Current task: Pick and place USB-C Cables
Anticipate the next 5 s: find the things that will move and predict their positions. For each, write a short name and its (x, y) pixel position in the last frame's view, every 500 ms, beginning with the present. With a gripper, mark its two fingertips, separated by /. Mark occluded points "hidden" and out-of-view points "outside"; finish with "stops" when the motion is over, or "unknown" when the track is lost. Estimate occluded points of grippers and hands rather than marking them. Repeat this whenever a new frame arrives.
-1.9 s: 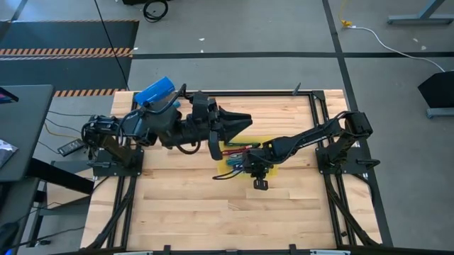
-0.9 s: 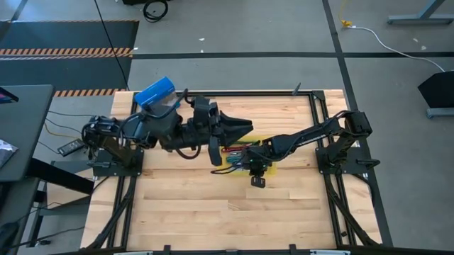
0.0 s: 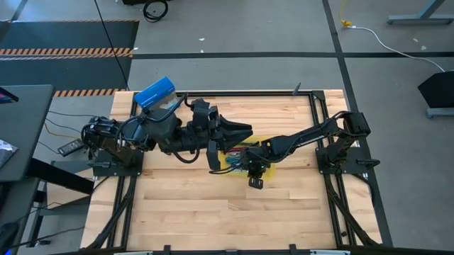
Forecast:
yellow tray holding cables: (246, 156) (243, 156) (241, 153) (239, 149) stops
robot's left gripper: (252, 126)/(253, 131) (252, 126)/(253, 130) (252, 126)/(253, 130) (252, 124)/(253, 129) (251, 123)/(252, 127) (251, 123)/(253, 127) (251, 123)/(253, 127) (250, 124)/(252, 129) (242, 122)/(242, 123) (215, 124)/(215, 124) (186, 130)/(186, 130)
robot's right gripper: (249, 177)/(249, 177) (245, 176)/(245, 176) (242, 167)/(242, 167) (241, 167)/(241, 167) (241, 167)/(241, 167) (240, 168)/(240, 166) (241, 171)/(241, 167) (245, 169)/(244, 164) (267, 153)/(266, 149) (289, 137)/(289, 137) (297, 136)/(297, 136)

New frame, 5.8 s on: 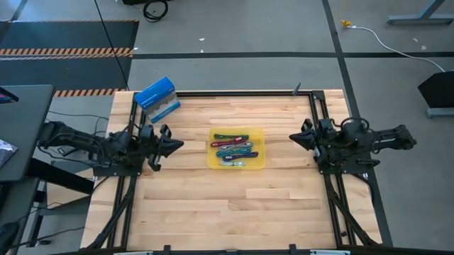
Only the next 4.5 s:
robot's left gripper: (184, 143)/(184, 143) (186, 147)/(186, 147) (186, 149)/(186, 149) (187, 147)/(187, 149) (187, 148)/(187, 150) (187, 148)/(187, 150) (187, 148)/(187, 149) (187, 148)/(187, 149) (187, 153)/(187, 154) (186, 154)/(186, 155)
robot's right gripper: (289, 136)/(289, 136) (287, 143)/(287, 143) (287, 146)/(287, 146) (285, 148)/(285, 147) (283, 150)/(283, 150) stops

